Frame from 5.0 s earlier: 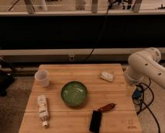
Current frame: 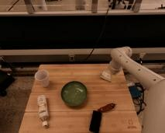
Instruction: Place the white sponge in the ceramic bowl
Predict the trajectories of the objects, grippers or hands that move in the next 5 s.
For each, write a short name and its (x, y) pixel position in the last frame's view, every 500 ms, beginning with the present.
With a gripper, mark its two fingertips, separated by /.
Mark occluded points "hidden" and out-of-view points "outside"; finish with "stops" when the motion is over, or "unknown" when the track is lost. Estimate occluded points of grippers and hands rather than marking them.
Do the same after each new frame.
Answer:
white sponge: (107, 76) (106, 77) (104, 77) (103, 77) (102, 78) (101, 78) (99, 78) (98, 78) (97, 79) (96, 79) (93, 79)
robot's right gripper: (112, 84)/(107, 71) (110, 84)/(105, 71) (110, 84)/(105, 72) (109, 84)/(104, 72) (109, 84)/(103, 72) (107, 83)/(104, 75) (106, 79)/(105, 78) (103, 79)/(103, 78) (100, 80)/(99, 79) (96, 81)/(96, 80) (91, 82)/(91, 81)

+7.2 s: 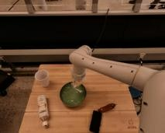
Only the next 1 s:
white sponge: (77, 83) (75, 88) (73, 92)
robot's right gripper: (76, 86)/(75, 85) (72, 91)/(71, 90) (75, 97)/(68, 91)

